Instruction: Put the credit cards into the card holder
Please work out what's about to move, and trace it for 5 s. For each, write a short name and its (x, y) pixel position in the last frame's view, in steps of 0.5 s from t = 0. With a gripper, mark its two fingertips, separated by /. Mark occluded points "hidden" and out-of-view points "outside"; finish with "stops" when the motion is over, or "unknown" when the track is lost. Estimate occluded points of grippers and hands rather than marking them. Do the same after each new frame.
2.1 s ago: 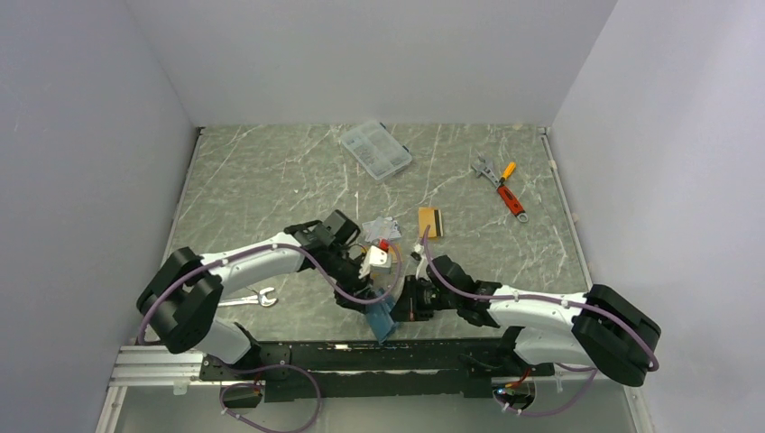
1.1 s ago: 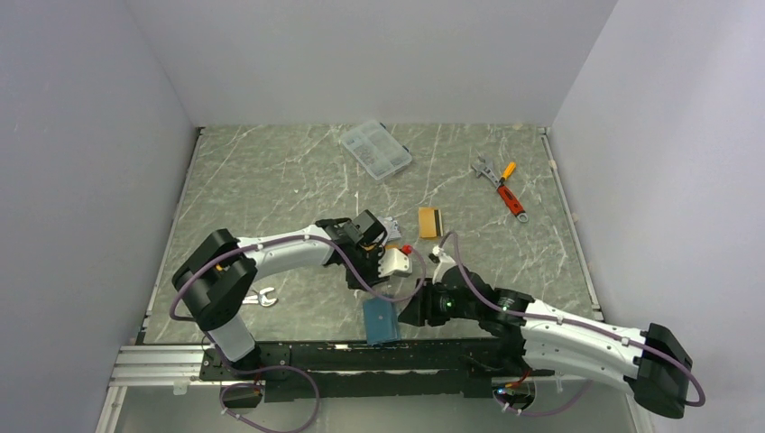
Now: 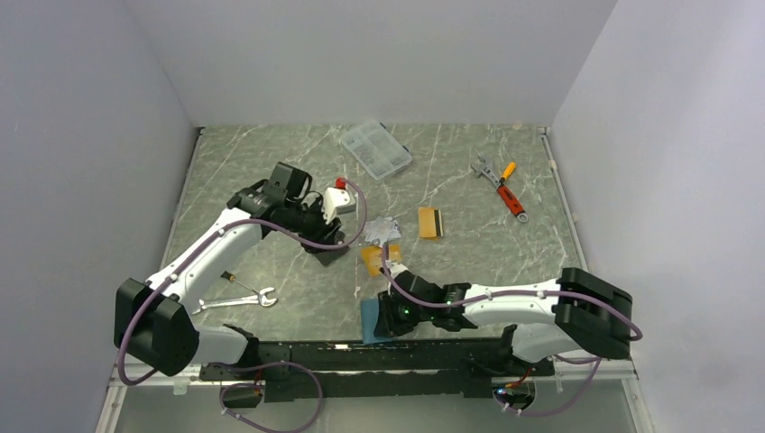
blue card holder: (378, 321) (374, 302) (376, 293) stops
robot's left gripper: (333, 239)/(337, 249) (323, 225)/(329, 237) (347, 271)/(347, 286) (354, 262)/(352, 298) (340, 251)/(344, 285) (373, 286)/(365, 322) (375, 296)/(365, 326) (371, 306)/(365, 321) stops
robot's right gripper: (375, 331)/(380, 330) (377, 304)/(380, 303) (376, 293)/(384, 292) (389, 274)/(406, 275) (403, 282)/(422, 284) (391, 280)/(409, 279) (391, 281)/(404, 280) (399, 281)/(405, 280) (405, 277)/(406, 277) (402, 280)/(407, 279) (396, 280)/(410, 278)

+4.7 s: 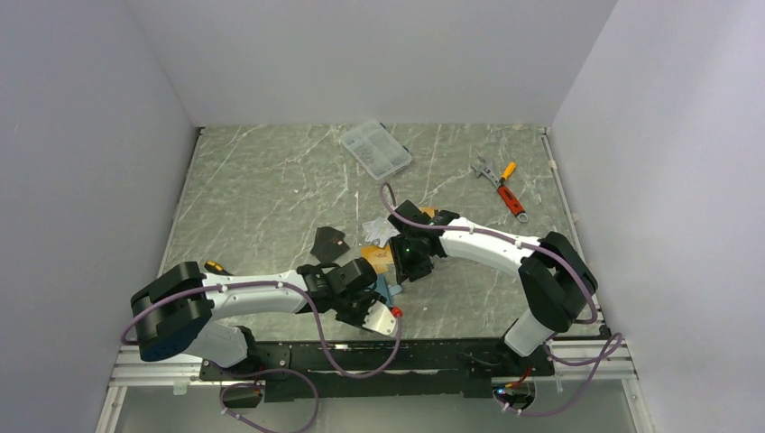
robot's right gripper: (399, 281)/(410, 279) (394, 280)/(408, 278) (393, 281)/(403, 279) (394, 282)/(403, 280) (393, 283)/(399, 282) (398, 281)/(398, 281) (382, 289)/(383, 289) (377, 289)/(377, 289) (375, 291)/(375, 291) stops

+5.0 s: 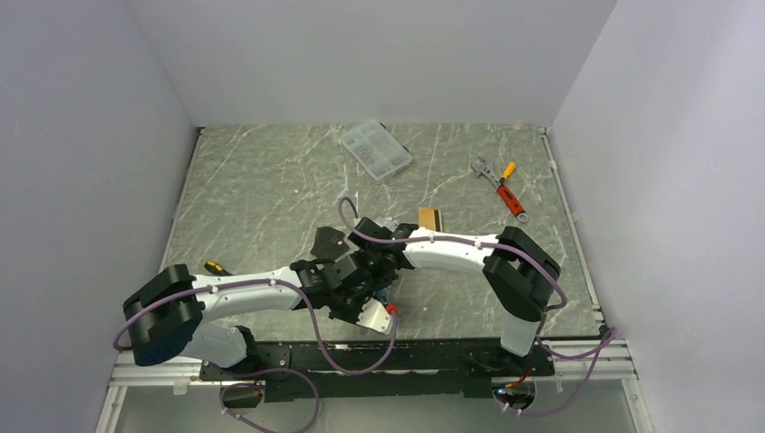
blue card holder: (377, 293) (377, 293) (375, 295) (370, 300) (364, 305) (359, 310) (357, 315) (373, 315) (389, 316) (402, 316) (398, 312)
robot's left gripper: (361, 309)/(357, 317) (358, 306)/(354, 315) (350, 303)/(347, 312) (324, 297)/(322, 306) (299, 267)/(301, 279) (297, 248)/(301, 259) (298, 245)/(303, 260) (326, 269)/(326, 287) (352, 302)/(346, 318) (376, 313)/(369, 327) (385, 324)/(376, 336)
robot's right gripper: (370, 292)/(370, 292) (371, 296)/(371, 296) (370, 296)/(370, 296) (371, 296)/(371, 295) (370, 295)/(371, 295) (371, 298)/(371, 298) (360, 309)/(361, 309) (366, 311)/(377, 311) (391, 305)/(407, 306) (407, 288)/(422, 292) (415, 315)/(426, 319)

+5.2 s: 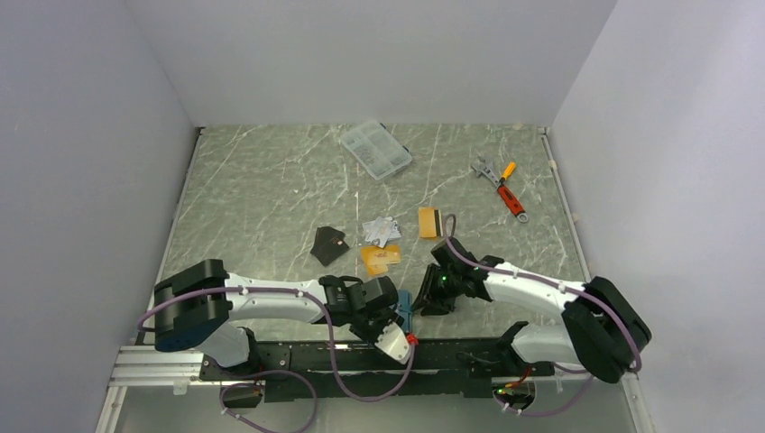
blue card holder: (397, 311) (391, 290) stops
robot's left gripper: (384, 320)/(376, 333) (378, 296)/(373, 309) (375, 288)/(371, 303) (366, 282)/(364, 292) (375, 293)/(372, 302) (375, 298)/(371, 308) stops
robot's right gripper: (413, 307)/(421, 311) (409, 278)/(417, 282) (417, 283)/(428, 287) (413, 284)/(417, 286) (404, 275)/(408, 277) (397, 270)/(401, 272) (396, 265)/(408, 269) (391, 268)/(408, 269) (398, 278)/(407, 277) (393, 275)/(405, 273) (400, 278)/(405, 277)

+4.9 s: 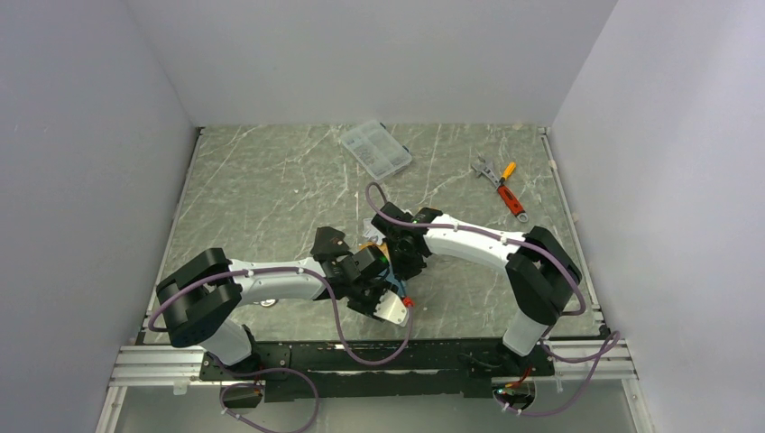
robot's right gripper: (400, 278)/(405, 277) (402, 276)/(403, 276) (401, 275)/(402, 275) (392, 285)/(392, 284) (392, 284)/(392, 284) (391, 284)/(392, 284) (391, 285)/(391, 285) (391, 286)/(391, 286) (387, 286)/(391, 285) (383, 285)/(393, 283) (390, 280)/(393, 280)

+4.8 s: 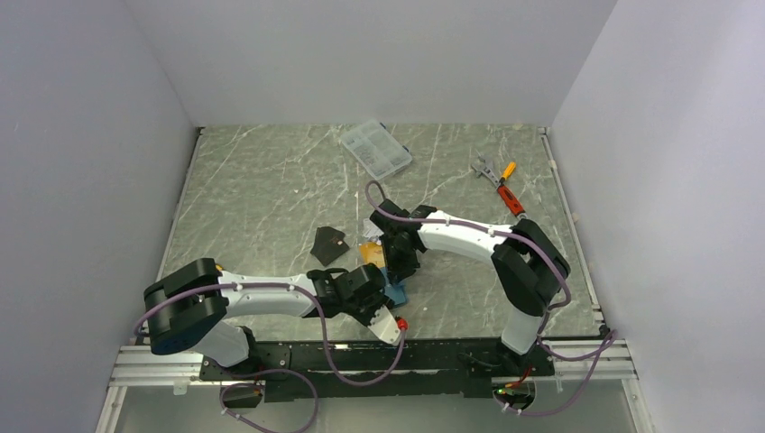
robot's left gripper: (378, 297)/(372, 307) (380, 297)/(374, 307) (381, 296)/(375, 306) (379, 297)/(374, 306) (378, 298)/(374, 305) (378, 298)/(374, 305) (378, 298)/(374, 305) (373, 291)/(369, 297) (338, 275)/(335, 287) (288, 242)/(293, 255) (273, 224)/(280, 237)
robot's right gripper: (390, 280)/(397, 279) (392, 278)/(392, 278) (391, 277)/(391, 277) (392, 283)/(392, 283) (392, 276)/(392, 277) (390, 280)/(390, 280) (388, 281)/(388, 281) (389, 282)/(389, 282) (389, 283)/(390, 283) (391, 289)/(391, 289) (390, 294)/(390, 294)

